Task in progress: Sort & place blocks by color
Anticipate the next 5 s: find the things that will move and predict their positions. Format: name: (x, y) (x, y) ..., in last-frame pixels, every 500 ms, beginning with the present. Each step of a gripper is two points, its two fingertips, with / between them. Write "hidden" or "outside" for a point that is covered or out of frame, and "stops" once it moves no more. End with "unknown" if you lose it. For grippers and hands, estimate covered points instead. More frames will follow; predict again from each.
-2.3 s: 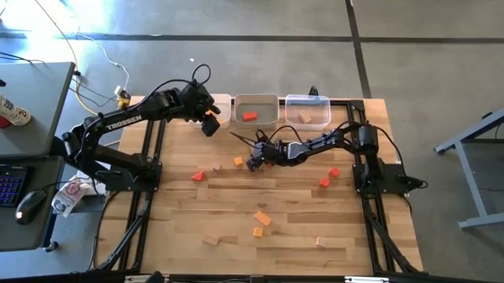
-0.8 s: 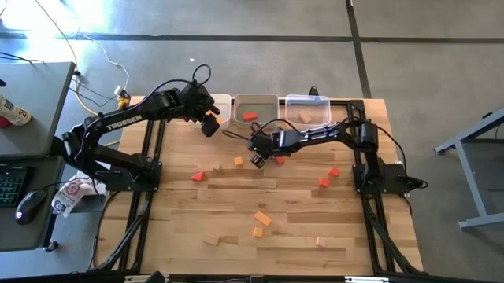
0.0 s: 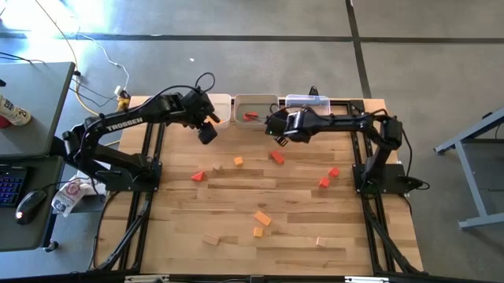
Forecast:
robot's left gripper: (206, 119)/(212, 127) (204, 135)/(209, 144) (202, 153)/(206, 163) (195, 164)/(201, 173) (193, 167)/(200, 175) (196, 169)/(202, 176) (195, 171)/(202, 178) (195, 173)/(201, 179) (197, 174)/(199, 178) (202, 172)/(205, 175) (212, 159)/(214, 162)
robot's right gripper: (292, 122)/(295, 119) (302, 112)/(305, 109) (307, 110)/(310, 107) (308, 111)/(311, 106) (307, 113)/(313, 105) (306, 114)/(312, 106) (306, 114)/(312, 106) (306, 114)/(312, 106) (305, 112)/(312, 105) (296, 118)/(303, 110) (287, 134)/(292, 125)

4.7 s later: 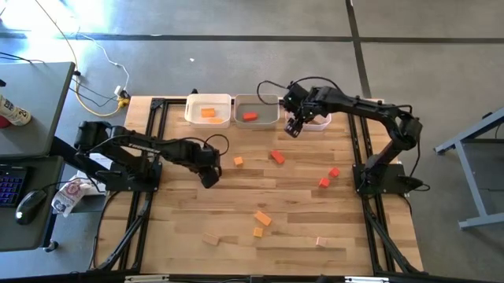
red triangular block: hidden hidden (232, 127) (236, 117) (241, 105) (247, 112) (257, 121) stops
robot's left gripper: (206, 167)/(209, 171) (218, 152)/(220, 156) (232, 137)/(234, 141) (236, 113)/(239, 117) (242, 106)/(245, 110) (245, 109)/(248, 113) (244, 106)/(249, 113) (227, 113)/(232, 121) (214, 140)/(218, 149) (214, 153)/(217, 163) (214, 152)/(217, 162)
robot's right gripper: (291, 126)/(297, 117) (284, 139)/(290, 130) (277, 147)/(282, 138) (273, 150)/(278, 142) (273, 149)/(278, 140) (273, 150)/(278, 141) (271, 159)/(276, 150) (268, 176)/(273, 167) (255, 191)/(258, 180) (253, 211)/(256, 200) (258, 221)/(262, 210)

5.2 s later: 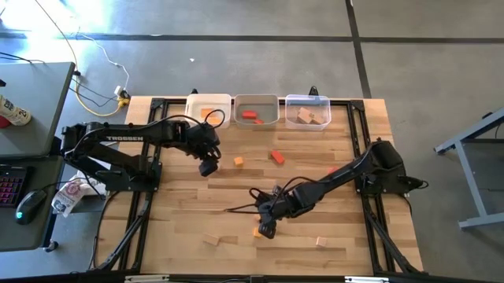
orange rectangular block: (263, 218) (263, 218) (263, 218) (263, 218) hidden hidden hidden hidden (224, 167) (221, 166) (220, 165)
robot's left gripper: (214, 152)/(217, 162) (214, 152)/(218, 162) (214, 152)/(218, 162) (214, 152)/(218, 162) (214, 152)/(218, 162) (214, 152)/(217, 162) (217, 155)/(215, 166) (221, 159)/(218, 170) (225, 161)/(222, 172) stops
robot's right gripper: (259, 221)/(263, 210) (264, 225)/(268, 214) (264, 223)/(269, 213) (264, 226)/(268, 216) (267, 222)/(269, 217) (268, 217)/(270, 212) (256, 202)/(258, 197) (244, 183)/(245, 178) (237, 174)/(238, 169) (231, 170)/(232, 165) (231, 169)/(233, 163)

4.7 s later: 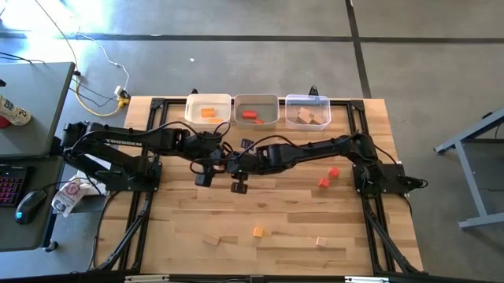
orange rectangular block: (220, 165) (220, 165) hidden hidden (211, 111) (212, 108) (210, 107) (209, 112) (208, 118) stops
robot's left gripper: (228, 160)/(225, 172) (228, 162)/(226, 170) (227, 162)/(226, 168) (219, 137)/(220, 142) (207, 109)/(210, 114) (207, 108)/(210, 112) (205, 107)/(210, 113) (199, 109)/(206, 116) (199, 113)/(205, 122) stops
robot's right gripper: (230, 168)/(231, 163) (232, 169)/(233, 164) (233, 171)/(234, 163) (241, 167)/(245, 157) (252, 165)/(256, 156) (265, 160)/(269, 151) (280, 159)/(284, 150) (284, 157)/(288, 148) (295, 150)/(299, 141) (315, 154)/(320, 147) (319, 170)/(326, 162)

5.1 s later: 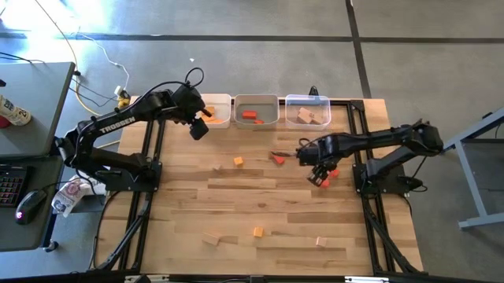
red cube: (324, 182) hidden hidden hidden (280, 158) (272, 138) (272, 117) (270, 109) stops
robot's left gripper: (196, 113)/(203, 122) (196, 113)/(203, 123) (196, 113)/(203, 123) (196, 113)/(203, 123) (200, 118)/(206, 128) (208, 124)/(212, 135) (210, 127)/(214, 137) (210, 127)/(214, 137) (211, 134)/(216, 144) (212, 142)/(217, 152) (209, 148)/(216, 157)
robot's right gripper: (321, 174)/(327, 165) (323, 188)/(329, 179) (322, 187)/(328, 179) (319, 186)/(322, 182) (292, 174)/(295, 170) (271, 139)/(274, 136) (273, 105)/(276, 103) (269, 113)/(272, 111) (270, 112)/(275, 110) (268, 114)/(275, 109) (269, 107)/(276, 102)

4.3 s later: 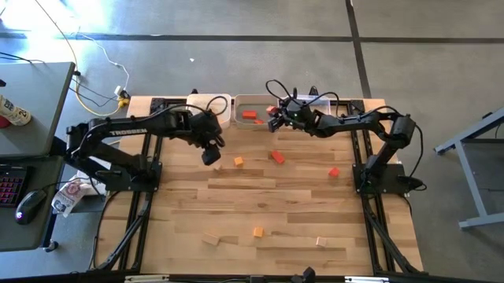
small plain wooden block: (217, 167) hidden hidden hidden hidden hidden hidden hidden (253, 165) (258, 162) (264, 159)
robot's left gripper: (214, 139)/(218, 150) (209, 146)/(215, 155) (210, 152)/(217, 161) (213, 161)/(220, 170) (214, 164)/(221, 172) (215, 166)/(219, 171) (219, 170)/(221, 175) (224, 175)/(225, 179) (245, 170)/(245, 173) (260, 162)/(260, 166) (265, 159)/(264, 162)
robot's right gripper: (269, 113)/(274, 110) (268, 110)/(276, 105) (267, 110)/(275, 103) (268, 115)/(275, 108) (268, 119)/(275, 112) (266, 127)/(273, 119) (268, 147)/(272, 137) (266, 168)/(269, 156) (263, 170)/(265, 157) (261, 169)/(263, 155) (260, 163)/(263, 150)

